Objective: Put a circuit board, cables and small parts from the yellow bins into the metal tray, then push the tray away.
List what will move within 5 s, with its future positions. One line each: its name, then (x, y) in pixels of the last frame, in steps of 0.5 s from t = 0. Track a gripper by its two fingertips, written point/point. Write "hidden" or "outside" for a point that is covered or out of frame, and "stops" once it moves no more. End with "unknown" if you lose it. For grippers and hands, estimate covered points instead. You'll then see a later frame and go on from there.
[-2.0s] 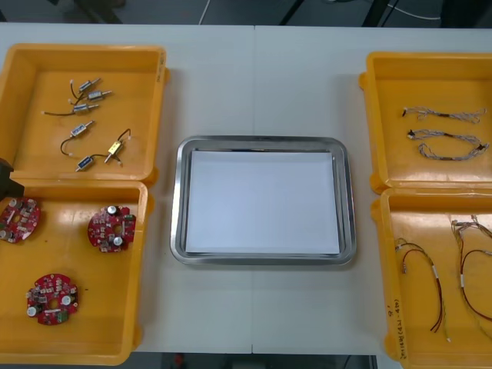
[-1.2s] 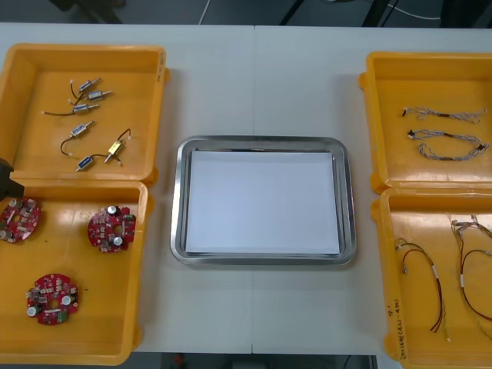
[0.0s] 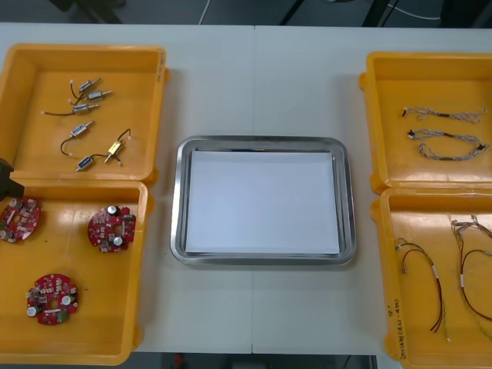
left gripper: (23, 192)/(23, 188) (23, 192)/(23, 188) (23, 192)/(23, 188) (23, 192)/(23, 188) (27, 195)/(27, 191) (37, 206)/(37, 202) (49, 231)/(49, 227) (62, 256)/(62, 252) (67, 276)/(62, 273) (74, 291)/(50, 289) (78, 298)/(50, 295)

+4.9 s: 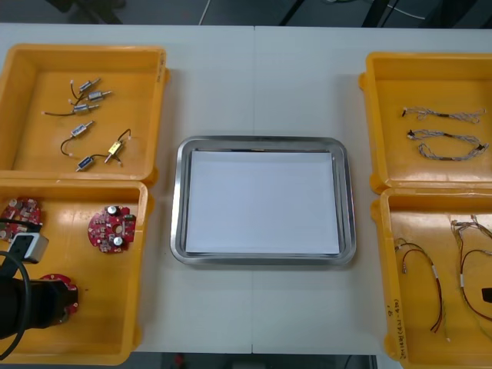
round red circuit board: (52, 299) (52, 299) (52, 299) (55, 298) (58, 295) stops
red, black and yellow cable: (474, 281) (474, 281) (474, 281) (474, 281) (474, 281) (474, 281) (474, 281) (475, 280) (483, 270) (489, 245) (490, 217)
left gripper: (77, 297)/(49, 294) (80, 301)/(51, 298) (83, 299)/(53, 297) (80, 296)/(56, 295) (75, 295)/(59, 294) (69, 295)/(62, 294) (55, 292)/(50, 291) (53, 292)/(41, 291) (70, 295)/(46, 293) (80, 295)/(52, 292) (86, 296)/(58, 293)
right gripper: (483, 295)/(490, 294) (467, 291)/(490, 291) (457, 289)/(485, 289) (452, 288)/(480, 288) (449, 286)/(478, 286) (446, 283)/(475, 284) (455, 283)/(468, 284) (464, 283)/(469, 283) (483, 270)/(487, 270) outside outside

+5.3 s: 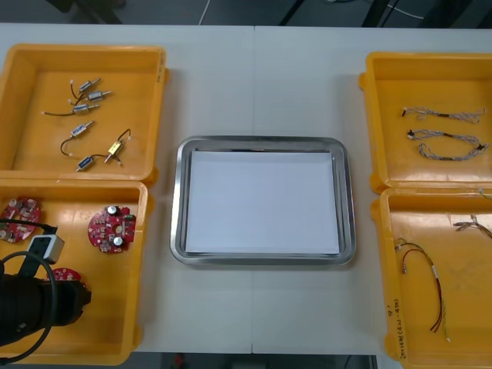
round red circuit board: (61, 294) (62, 293) (62, 293) (61, 292) (54, 285) (51, 264) (51, 258) (57, 261) (60, 263) stops
red, black and yellow cable: (490, 200) (489, 195) (488, 191) (487, 188) (486, 192) (486, 186) stops
left gripper: (90, 298)/(62, 294) (84, 297)/(63, 294) (78, 296)/(63, 294) (72, 295)/(63, 293) (65, 289)/(56, 288) (63, 267)/(54, 266) (64, 260)/(55, 258) (72, 262)/(59, 260) (82, 265)/(60, 262) (87, 265)/(60, 263) (84, 267)/(56, 264)

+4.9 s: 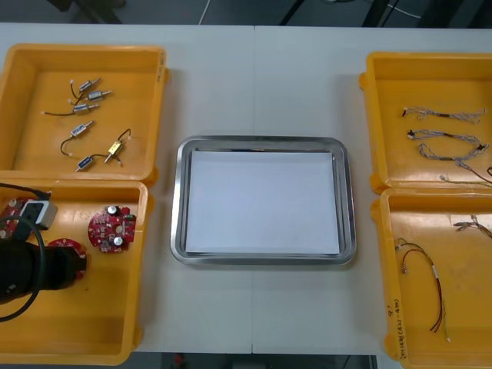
round red circuit board: (61, 264) (61, 264) (61, 264) (61, 264) (61, 264) (61, 264) (61, 264) (61, 264) (51, 262) (30, 243) (32, 222)
left gripper: (85, 264)/(58, 262) (78, 275)/(50, 272) (81, 279)/(53, 276) (84, 283)/(55, 280) (85, 283)/(57, 280) (86, 282)/(58, 279) (82, 281)/(59, 278) (69, 279)/(60, 278) (56, 277)/(50, 276) (33, 259)/(26, 258) (42, 236)/(36, 235)

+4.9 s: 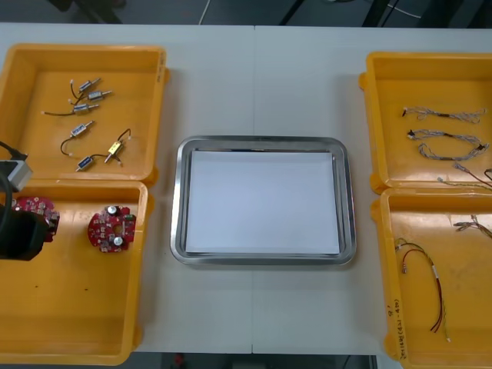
round red circuit board: (32, 222) hidden hidden hidden hidden hidden hidden hidden hidden (211, 228) (211, 228)
red, black and yellow cable: (486, 188) (486, 189) (486, 189) (486, 189) (486, 189) (486, 190) (486, 190) (486, 191) (486, 191) (486, 192) (476, 192)
left gripper: (34, 238)/(28, 238) (76, 225)/(71, 223) (119, 211)/(114, 209) (168, 211)/(163, 208) (203, 223)/(198, 220) (220, 235)/(215, 232) (224, 240)/(219, 237) (223, 242)/(218, 239) (229, 245)/(210, 232) (218, 227)/(195, 211) (182, 194)/(156, 180)

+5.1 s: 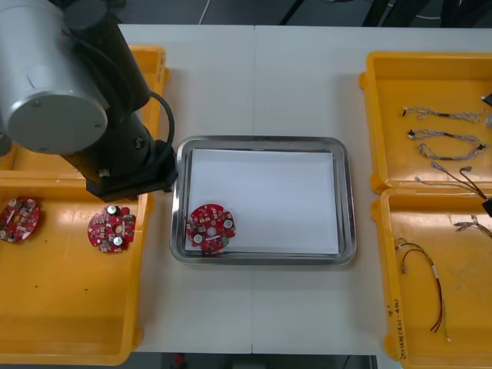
red, black and yellow cable: (473, 192) (407, 197) (353, 198) (314, 191) (309, 200) (304, 210) (298, 220) (296, 226) stops
left gripper: (174, 188)/(148, 174) (137, 178)/(107, 173) (109, 167)/(77, 168) (94, 155)/(63, 157) (83, 150)/(53, 149) (72, 145)/(43, 142) (61, 140)/(33, 135) (71, 141)/(43, 135) (81, 147)/(54, 139) (91, 153)/(64, 145) (96, 157)/(70, 149)
right gripper: (485, 204)/(488, 201) (419, 207)/(421, 204) (364, 205)/(365, 201) (325, 194)/(326, 190) (318, 206)/(318, 202) (310, 219)/(311, 215) (303, 231)/(303, 228) (302, 239)/(302, 235) (307, 238)/(307, 222) (315, 229)/(317, 204) (368, 201)/(371, 177)

